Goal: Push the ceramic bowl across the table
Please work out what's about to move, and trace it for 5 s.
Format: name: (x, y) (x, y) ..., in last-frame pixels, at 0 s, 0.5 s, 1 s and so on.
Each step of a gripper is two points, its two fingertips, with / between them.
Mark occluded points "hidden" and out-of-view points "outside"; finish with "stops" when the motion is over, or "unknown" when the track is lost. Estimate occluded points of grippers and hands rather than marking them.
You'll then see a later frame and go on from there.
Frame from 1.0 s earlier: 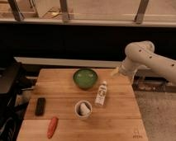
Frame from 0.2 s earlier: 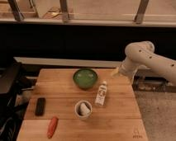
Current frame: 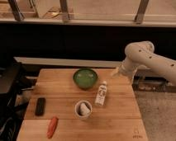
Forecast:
green ceramic bowl: (85, 78) (85, 78) (85, 78) (85, 78) (85, 78) (85, 78) (85, 78) (85, 78) (85, 78) (81, 78) (74, 77)
robot's right gripper: (112, 78)/(131, 84) (112, 78)/(131, 84) (115, 80)/(126, 83) (118, 78)/(119, 79) (108, 75)/(109, 75) (108, 75)/(109, 76) (105, 75)/(106, 75) (104, 76)/(105, 76) (101, 78)/(102, 79) (96, 79)/(97, 79) (89, 78)/(90, 78)

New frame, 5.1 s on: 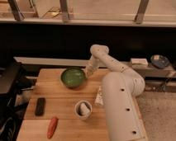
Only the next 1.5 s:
green ceramic bowl: (73, 77) (65, 78) (57, 79) (53, 79)
robot's right gripper: (87, 78)/(88, 78) (80, 78)/(81, 78) (71, 79)/(72, 79) (70, 77)/(71, 77)

